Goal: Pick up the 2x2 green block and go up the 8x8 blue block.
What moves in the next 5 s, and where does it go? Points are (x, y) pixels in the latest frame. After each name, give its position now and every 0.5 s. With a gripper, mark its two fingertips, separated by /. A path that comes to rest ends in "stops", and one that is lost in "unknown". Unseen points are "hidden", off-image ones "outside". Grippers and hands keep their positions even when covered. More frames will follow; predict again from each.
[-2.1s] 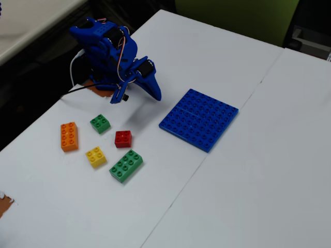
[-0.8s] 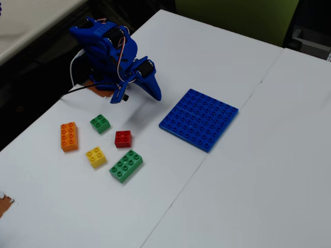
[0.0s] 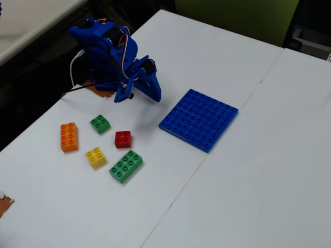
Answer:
small green 2x2 block: (100, 124) (100, 124) (100, 124) (100, 124) hidden (100, 124) (99, 123) (102, 112) (118, 94) (159, 63) (188, 46)
blue robot gripper: (158, 102)/(160, 99) (140, 90)/(145, 86) (121, 88)/(131, 79) (101, 104)/(119, 89) (92, 122)/(110, 104) (92, 130)/(109, 112) (95, 128)/(104, 118) (96, 117)/(106, 107) (112, 98)/(123, 88) (151, 68)/(163, 55) (182, 52)/(190, 37)

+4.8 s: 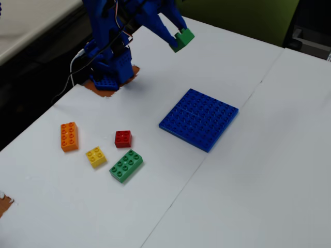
small green 2x2 block: (182, 40) (200, 57) (196, 69) (197, 76) (196, 80) (195, 84) (193, 88) stops
blue robot gripper: (175, 46)/(185, 31) (195, 63)/(202, 49) (191, 75)/(199, 62) (190, 82)/(201, 69) (189, 86)/(200, 74) (188, 90)/(199, 78) (186, 94)/(198, 82) stops

